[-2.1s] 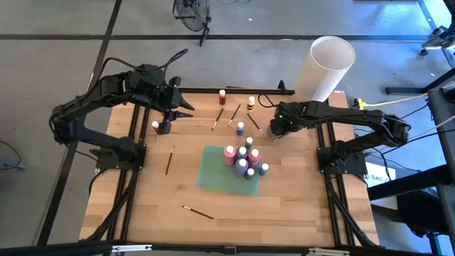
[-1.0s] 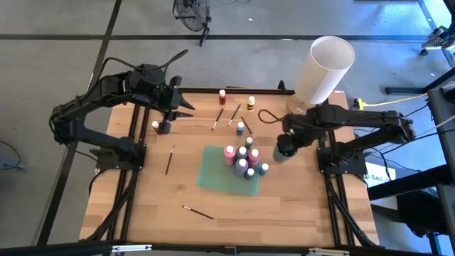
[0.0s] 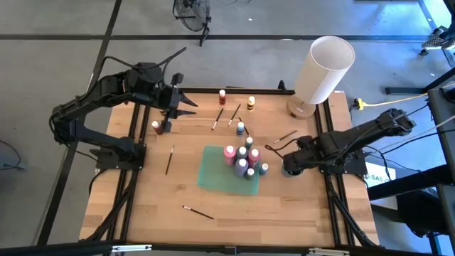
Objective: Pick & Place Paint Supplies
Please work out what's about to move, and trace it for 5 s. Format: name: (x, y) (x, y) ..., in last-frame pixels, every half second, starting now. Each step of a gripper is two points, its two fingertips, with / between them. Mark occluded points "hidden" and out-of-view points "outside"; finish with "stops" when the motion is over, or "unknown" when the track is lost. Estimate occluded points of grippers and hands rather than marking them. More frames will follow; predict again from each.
dark green cup: (292, 167) (298, 172) (301, 174) (302, 176) stops
robot's right gripper: (301, 165)/(301, 165) (306, 170)/(306, 170) (309, 177)/(309, 176) (307, 179)/(307, 179) (314, 176)/(314, 176) (315, 176)/(316, 176) (314, 175)/(314, 175) (313, 176)/(314, 176) (312, 178)/(313, 178) (311, 178)/(315, 178) (310, 178)/(317, 178)

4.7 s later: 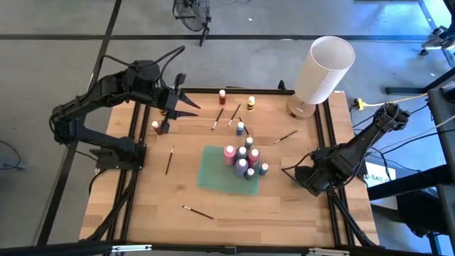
robot's left gripper: (200, 109)/(198, 115) (200, 109)/(198, 115) (200, 109)/(198, 115) (200, 110)/(198, 116) (200, 115)/(198, 121) (220, 125)/(218, 130) (224, 125)/(221, 130) (224, 125)/(221, 130) (224, 125)/(221, 130) (223, 125)/(221, 131) (226, 116)/(224, 122)
robot's right gripper: (310, 178)/(315, 178) (312, 176)/(319, 176) (312, 171)/(319, 169) (301, 150)/(305, 145) (292, 135)/(293, 129) (280, 121)/(280, 116) (280, 125)/(279, 120) (283, 132)/(282, 121) (277, 142)/(275, 130) (278, 145)/(276, 134) (277, 147)/(273, 137)

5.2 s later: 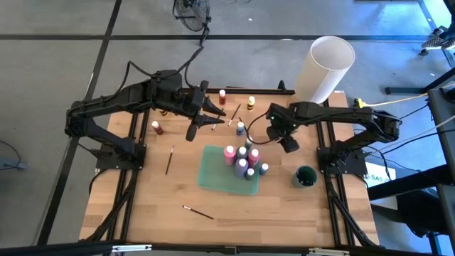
robot's right gripper: (277, 142)/(273, 132) (277, 146)/(273, 136) (276, 146)/(272, 135) (274, 145)/(272, 135) (277, 148)/(274, 138) (276, 147)/(273, 138) (275, 147)/(273, 139) (277, 149)/(274, 141) (278, 151)/(274, 143) (278, 151)/(276, 146) (278, 151)/(276, 147)

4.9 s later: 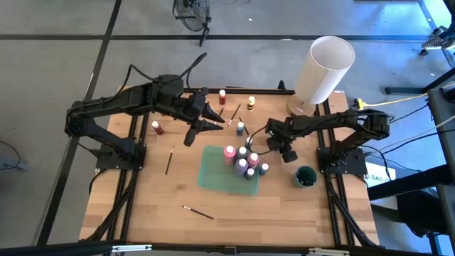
thin black paintbrush: hidden hidden hidden hidden hidden (300, 127) (308, 136) (307, 151) (310, 158) (323, 147) (335, 137)
robot's left gripper: (224, 123)/(223, 128) (224, 123)/(223, 128) (224, 123)/(223, 128) (224, 123)/(223, 128) (223, 124)/(222, 129) (220, 122)/(219, 128) (221, 104)/(219, 110) (217, 99)/(215, 105) (216, 99)/(214, 105) (221, 104)/(219, 110) (253, 119)/(250, 125)
robot's right gripper: (278, 151)/(276, 147) (277, 150)/(276, 148) (277, 149)/(277, 149) (278, 145)/(278, 145) (276, 137)/(276, 137) (281, 121)/(281, 121) (304, 122)/(304, 122) (311, 145)/(311, 145) (314, 152)/(314, 152) (324, 130)/(324, 130) (331, 140)/(331, 140)

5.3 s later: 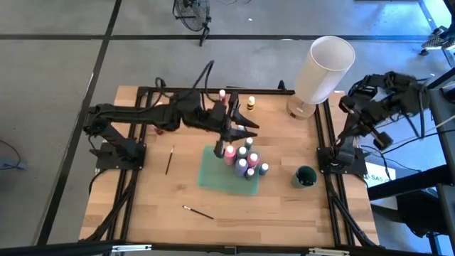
thin black paintbrush: (341, 132) (341, 143) (331, 161) (320, 167) (314, 170) (312, 172) (310, 172) (308, 172) stops
robot's left gripper: (259, 128)/(257, 135) (258, 131)/(258, 138) (258, 132)/(258, 139) (250, 120)/(250, 127) (249, 119)/(249, 127) (249, 118)/(249, 125) (249, 109)/(249, 116) (249, 103)/(249, 110) (249, 98)/(249, 105) stops
robot's right gripper: (339, 137)/(339, 137) (345, 142)/(345, 142) (339, 158)/(339, 158) (321, 164)/(321, 164) (315, 169)/(315, 169) (313, 171)/(313, 171) (312, 171)/(312, 171) (307, 163)/(307, 163) (307, 164)/(307, 163) (310, 169)/(309, 168) (310, 170)/(310, 169)

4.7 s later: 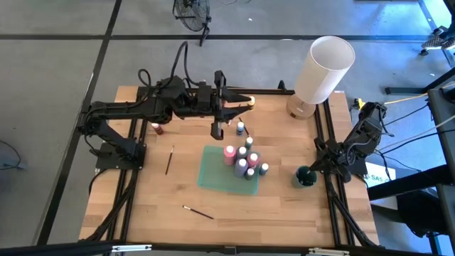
robot's left gripper: (251, 100)/(251, 107) (251, 100)/(251, 107) (251, 98)/(251, 105) (251, 97)/(251, 104) (251, 97)/(251, 103) (251, 97)/(251, 104) (251, 103)/(251, 109) (233, 98)/(234, 104) (185, 108)/(188, 112) (166, 94)/(170, 95) (163, 88)/(168, 91)
robot's right gripper: (310, 170)/(310, 169) (311, 170)/(310, 169) (313, 171)/(312, 170) (313, 172)/(313, 171) (314, 173)/(313, 172) (315, 174)/(312, 170) (321, 168)/(317, 164) (326, 138)/(323, 134) (325, 128)/(323, 124) (322, 123)/(321, 119) (319, 127)/(318, 123)

